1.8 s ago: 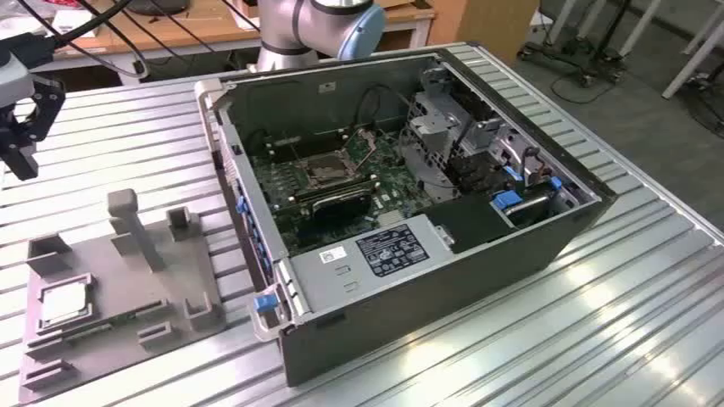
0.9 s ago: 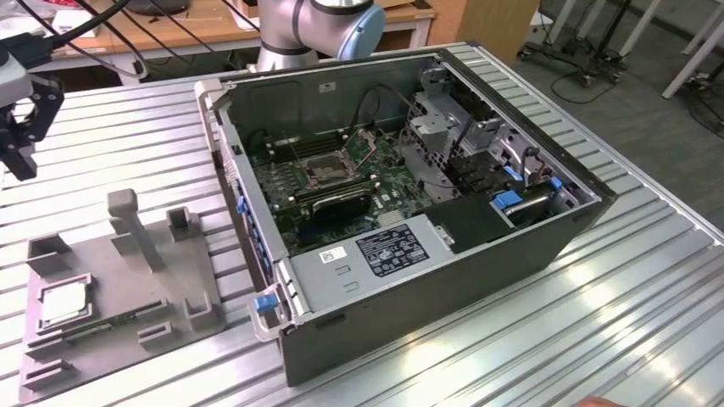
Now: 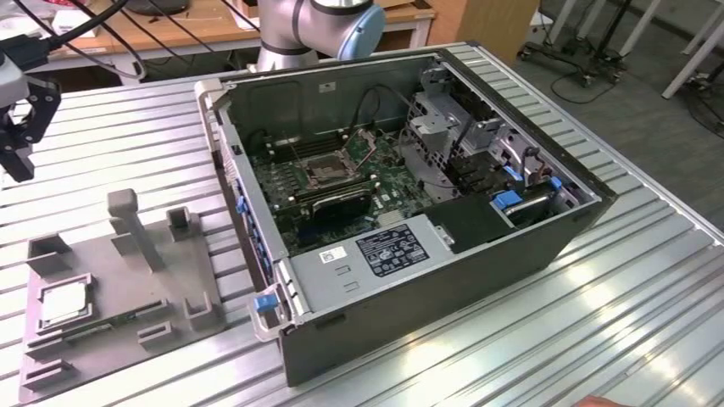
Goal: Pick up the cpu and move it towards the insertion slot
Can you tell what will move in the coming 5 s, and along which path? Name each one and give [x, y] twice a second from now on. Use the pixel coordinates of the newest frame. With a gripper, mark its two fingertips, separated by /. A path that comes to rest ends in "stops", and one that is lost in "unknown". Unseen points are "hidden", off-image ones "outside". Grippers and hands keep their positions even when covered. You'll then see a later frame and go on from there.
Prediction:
robot gripper: [20, 181]/[31, 177] [18, 182]/[28, 179] [16, 184]/[25, 181] [14, 187]/[23, 183] [12, 191]/[22, 187] [11, 195]/[21, 191] [9, 200]/[19, 197] [7, 205]/[17, 201] [6, 209]/[15, 205] [4, 213]/[13, 210] [3, 220]/[12, 217]

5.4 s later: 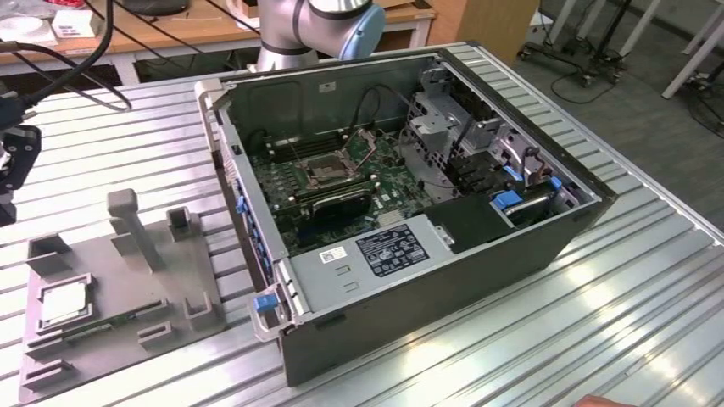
robot gripper: [3, 224]/[12, 220] [3, 225]/[12, 221] [4, 226]/[13, 223] [6, 228]/[15, 225] [6, 230]/[16, 227] [7, 232]/[16, 229] [8, 235]/[17, 232] [9, 239]/[18, 236] [10, 243]/[19, 240] stops

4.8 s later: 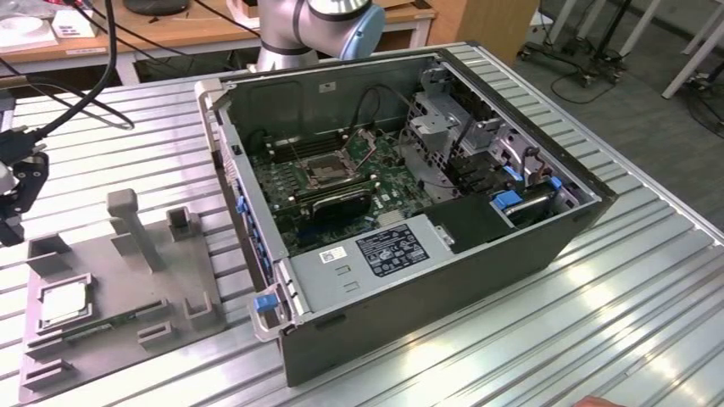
robot gripper: [11, 244]/[20, 241] [12, 246]/[22, 243] [13, 249]/[23, 244] [14, 251]/[24, 246] [15, 253]/[25, 249] [16, 255]/[26, 250] [18, 257]/[28, 252] [19, 258]/[29, 254] [20, 261]/[30, 256] [20, 265]/[31, 260] [22, 267]/[32, 263]

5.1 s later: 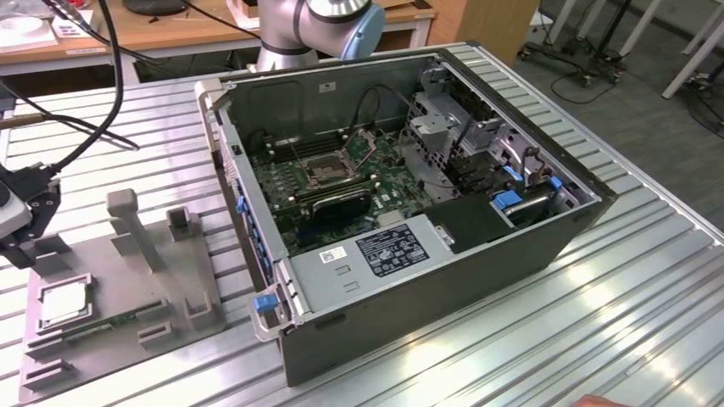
robot gripper: [23, 268]/[33, 263] [23, 269]/[33, 265] [24, 271]/[34, 267] [26, 273]/[36, 269] [27, 275]/[38, 271] [28, 277]/[38, 272] [30, 279]/[40, 275] [32, 282]/[42, 277] [34, 284]/[44, 280] [36, 287]/[47, 282] [39, 289]/[49, 285]

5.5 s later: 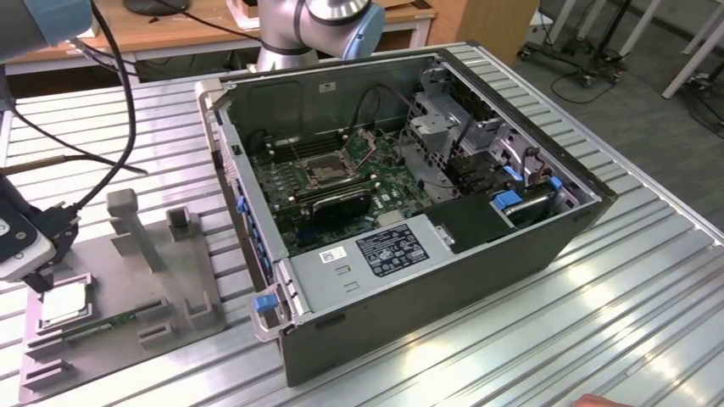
robot gripper: [41, 292]/[51, 287] [42, 294]/[52, 289] [42, 295]/[52, 291] [43, 297]/[53, 293] [45, 299]/[55, 295] [46, 301]/[56, 297] [47, 303]/[58, 298] [47, 303]/[58, 298] [47, 303]/[58, 298] [44, 304]/[61, 297] [39, 306]/[66, 296]

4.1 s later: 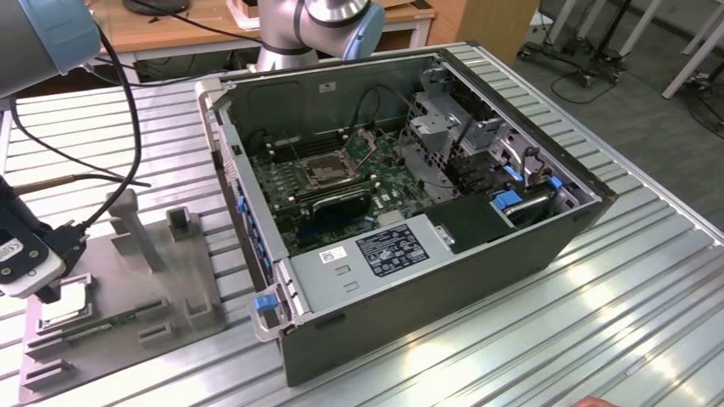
robot gripper: [47, 303]/[58, 298] [43, 304]/[62, 297] [38, 306]/[67, 295] [30, 308]/[74, 293] [22, 310]/[80, 290] [22, 311]/[82, 290] [24, 312]/[84, 291] [27, 312]/[86, 291] [28, 312]/[87, 291] [28, 312]/[87, 291] [20, 313]/[94, 287]

